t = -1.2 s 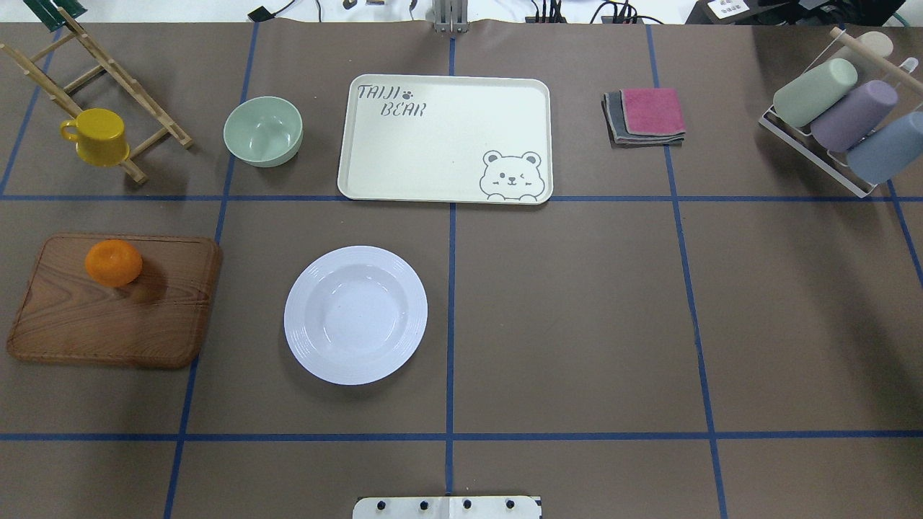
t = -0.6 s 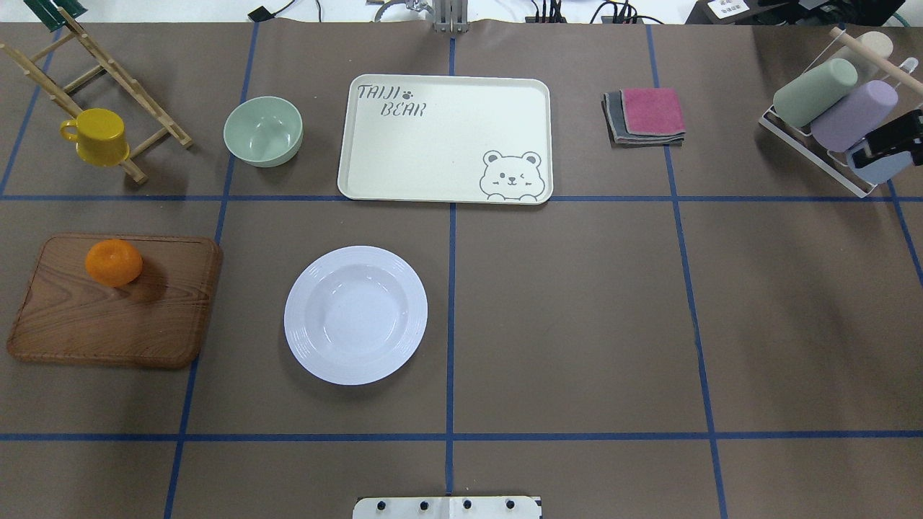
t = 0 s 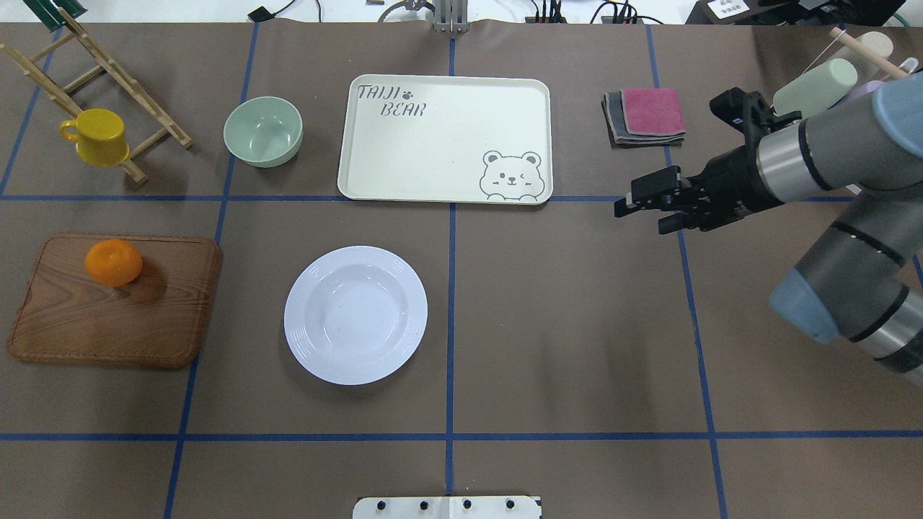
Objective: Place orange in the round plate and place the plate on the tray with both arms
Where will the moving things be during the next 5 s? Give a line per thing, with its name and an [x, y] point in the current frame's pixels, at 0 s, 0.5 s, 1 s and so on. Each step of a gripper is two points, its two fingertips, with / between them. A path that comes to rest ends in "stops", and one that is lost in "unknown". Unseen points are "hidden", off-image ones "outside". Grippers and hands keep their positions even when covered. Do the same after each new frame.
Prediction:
orange: [114, 262] [114, 262] [114, 262] [114, 262] [114, 262] [120, 259] [170, 256] [253, 258] [311, 275] [341, 308] [352, 332]
robot's left gripper: outside outside/[10, 224] [28, 237]/[84, 230] [69, 252]/[124, 244] [83, 261]/[137, 253] [95, 260]/[147, 253] [138, 239]/[181, 229] [231, 239]/[276, 224] [298, 285]/[341, 269] [306, 294]/[356, 277] [302, 278]/[354, 260]
robot's right gripper: [619, 213]/[661, 229] [520, 255]/[555, 284] [462, 294]/[496, 320] [456, 301]/[490, 327] [455, 301]/[490, 327] [453, 301]/[488, 327] [449, 278]/[483, 304] [431, 251]/[465, 277] [427, 255]/[463, 280] [419, 284]/[455, 307] [413, 310]/[450, 331]

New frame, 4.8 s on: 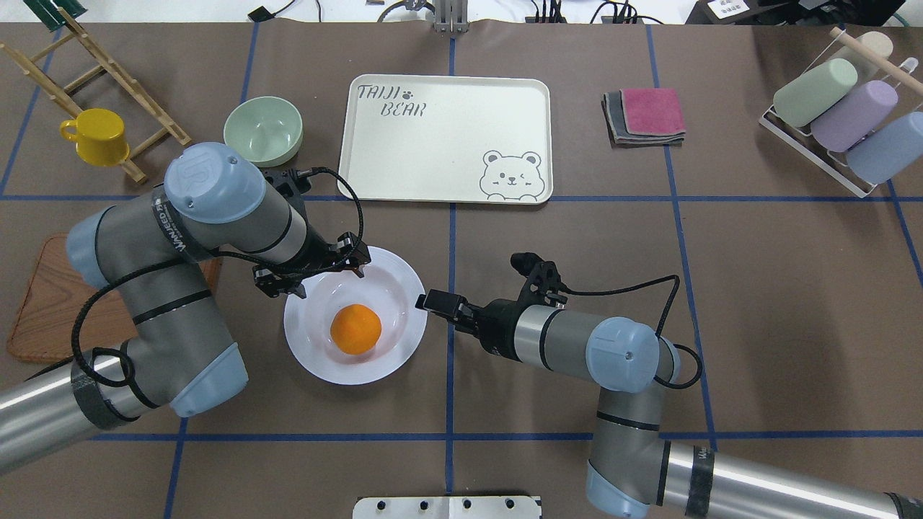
orange: [355, 329] [348, 334] [343, 333] [346, 329] [324, 307] [317, 243] [342, 141] [412, 109] [430, 110] [426, 112] [434, 115]
round white plate: [355, 314] [355, 314] [355, 314] [351, 313] [346, 306] [340, 258] [368, 157] [409, 128] [436, 126] stops
robot's left gripper: [305, 288]/[357, 270] [295, 268]/[348, 250] [286, 261]/[339, 244] [283, 261]/[336, 244] [253, 243]/[307, 227] [191, 214]/[246, 203] [141, 199]/[197, 194] [104, 190]/[160, 190] [98, 188]/[153, 189] stops
robot's right gripper: [417, 302]/[454, 323] [406, 313]/[444, 334] [389, 315]/[426, 335] [385, 315]/[414, 331] [390, 309]/[393, 310] [387, 273]/[389, 274] [411, 171]/[412, 173] [445, 144]/[446, 146] [465, 154]/[466, 156] [461, 146]/[472, 163] [468, 164]/[508, 196]

